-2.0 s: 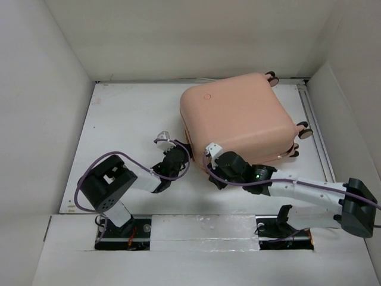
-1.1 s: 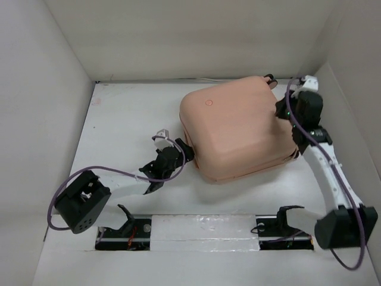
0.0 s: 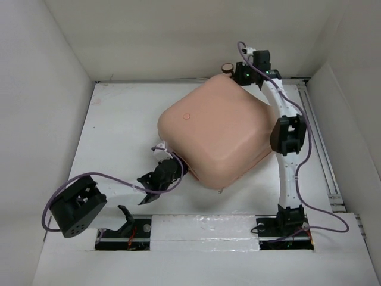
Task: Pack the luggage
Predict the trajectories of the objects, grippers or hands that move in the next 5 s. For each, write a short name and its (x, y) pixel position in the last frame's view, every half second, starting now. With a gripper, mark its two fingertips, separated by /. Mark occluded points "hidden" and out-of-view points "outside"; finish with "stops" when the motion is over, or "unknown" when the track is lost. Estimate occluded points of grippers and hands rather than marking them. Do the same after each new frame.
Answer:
pink hard-shell suitcase: (217, 131) (217, 129) (226, 122) (226, 122) (207, 118) (195, 116) (193, 116) (193, 116) (193, 116) (192, 116) (202, 114)
robot's left gripper: (186, 162)/(188, 161) (195, 166)/(199, 165) (202, 161)/(205, 160) (201, 161)/(205, 160) (196, 161)/(200, 160) (189, 161)/(194, 160) (189, 162)/(194, 160) (189, 162)/(194, 160) (189, 162)/(194, 160) (189, 161)/(193, 159) (196, 159)/(201, 158)
robot's right gripper: (232, 83)/(236, 83) (195, 76)/(201, 72) (251, 135)/(254, 134) (289, 138)/(289, 138) (253, 130)/(254, 131) (241, 130)/(243, 131) (244, 152)/(248, 150) (233, 161)/(237, 159) (231, 157)/(236, 153) (230, 155)/(230, 155) (220, 168)/(220, 168)

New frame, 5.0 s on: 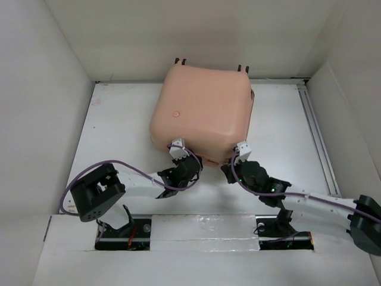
pink hard-shell suitcase: (202, 114) (206, 111) (206, 113) (206, 114) (208, 115) (213, 117) (226, 121) (233, 125) (239, 136) (239, 136) (233, 134)
robot's left gripper: (196, 159)/(201, 158) (196, 157)/(201, 156) (174, 144)/(188, 139) (130, 121)/(137, 110) (152, 113)/(158, 104) (162, 118)/(169, 110) (180, 126)/(186, 117) (176, 128)/(186, 118) (187, 86)/(202, 77) (198, 90)/(208, 80) (199, 86)/(201, 79)
robot's right gripper: (220, 168)/(220, 168) (209, 162)/(209, 162) (210, 165)/(210, 165) (212, 168)/(212, 168) (202, 168)/(202, 168) (207, 169)/(207, 169) (208, 171)/(208, 171) (197, 169)/(197, 169) (218, 190)/(218, 190) (217, 191)/(217, 191) (219, 189)/(219, 189)

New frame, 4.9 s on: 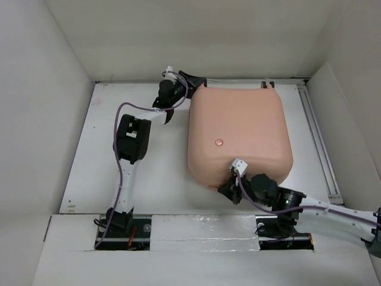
pink hard-shell suitcase: (239, 136) (201, 119) (195, 124) (196, 127) (193, 127) (189, 123) (185, 102) stops
robot's left gripper: (201, 86)/(204, 79) (140, 105)/(140, 97) (127, 112)/(131, 103) (127, 120)/(130, 110) (124, 124)/(128, 114) (127, 118)/(128, 117) (141, 130)/(141, 129) (179, 123)/(183, 121) (198, 146)/(203, 146) (203, 154)/(208, 154) (206, 152)/(211, 152)
robot's right gripper: (218, 189)/(218, 189) (225, 162)/(225, 162) (226, 175)/(226, 175) (223, 172)/(223, 172) (224, 179)/(224, 179) (224, 150)/(224, 150) (206, 193)/(206, 193) (243, 129)/(246, 128) (234, 126)/(237, 123) (230, 131)/(232, 128) (229, 129)/(229, 129)

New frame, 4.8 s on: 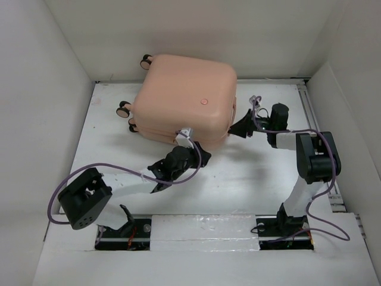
pink hard-shell suitcase: (185, 102) (185, 102) (186, 101) (184, 101) (182, 102) (183, 103) (183, 103) (185, 105) (193, 111) (196, 111) (197, 111)
robot's left gripper: (205, 153)/(210, 153) (207, 146)/(212, 146) (210, 142)/(215, 142) (199, 145)/(208, 145) (119, 122)/(127, 105) (115, 107)/(117, 89) (122, 104)/(123, 88) (124, 105)/(125, 95) (136, 126)/(138, 117) (140, 130)/(144, 121) (139, 128)/(143, 120)
robot's right gripper: (228, 131)/(229, 128) (230, 131)/(230, 131) (223, 143)/(223, 143) (210, 146)/(210, 146) (205, 149)/(205, 149) (205, 151)/(205, 151) (205, 152)/(205, 152) (211, 150)/(211, 150) (230, 151)/(230, 151) (207, 162)/(207, 161) (242, 150)/(248, 150)

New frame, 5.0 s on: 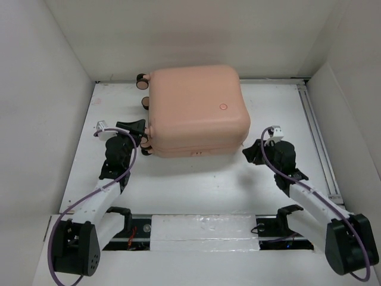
pink hard-shell suitcase: (197, 111) (198, 111) (199, 109) (198, 109) (198, 111) (208, 114) (217, 116) (219, 117) (220, 116) (223, 116) (226, 116)
robot's left gripper: (139, 128)/(143, 120) (141, 128)/(145, 120) (143, 127)/(147, 120) (143, 127)/(147, 120) (135, 124)/(139, 117) (144, 125)/(148, 119) (158, 128)/(163, 123) (159, 129)/(163, 124) (160, 127)/(165, 122) (160, 124)/(165, 118) (170, 129)/(186, 123)
robot's right gripper: (242, 150)/(248, 150) (237, 147)/(243, 146) (239, 141)/(242, 140) (240, 141)/(240, 141) (225, 156)/(225, 156) (199, 160)/(199, 160) (185, 164)/(185, 164) (185, 164)/(185, 164) (182, 162)/(182, 162) (174, 158)/(174, 158) (190, 167)/(190, 167)

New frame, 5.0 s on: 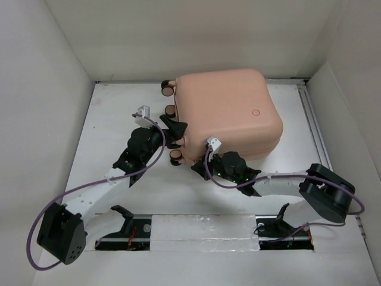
pink hard-shell suitcase: (226, 116) (226, 116) (226, 116) (226, 117) (212, 116) (196, 110) (199, 111) (201, 109) (202, 108) (204, 107) (210, 105)
robot's left gripper: (170, 129)/(186, 123) (140, 95)/(151, 81) (164, 93)/(172, 79) (172, 86)/(173, 77) (150, 103)/(150, 95) (136, 132)/(137, 126) (155, 126)/(155, 125) (140, 129)/(148, 117) (140, 123)/(150, 109) (141, 115)/(147, 109) (159, 121)/(164, 116)
robot's right gripper: (190, 167)/(190, 167) (191, 168)/(191, 168) (190, 168)/(190, 168) (191, 169)/(191, 169) (209, 168)/(209, 168) (208, 168)/(208, 168) (202, 161)/(202, 161) (222, 167)/(222, 167) (214, 164)/(218, 163) (215, 160)/(220, 158) (239, 142)/(245, 142)

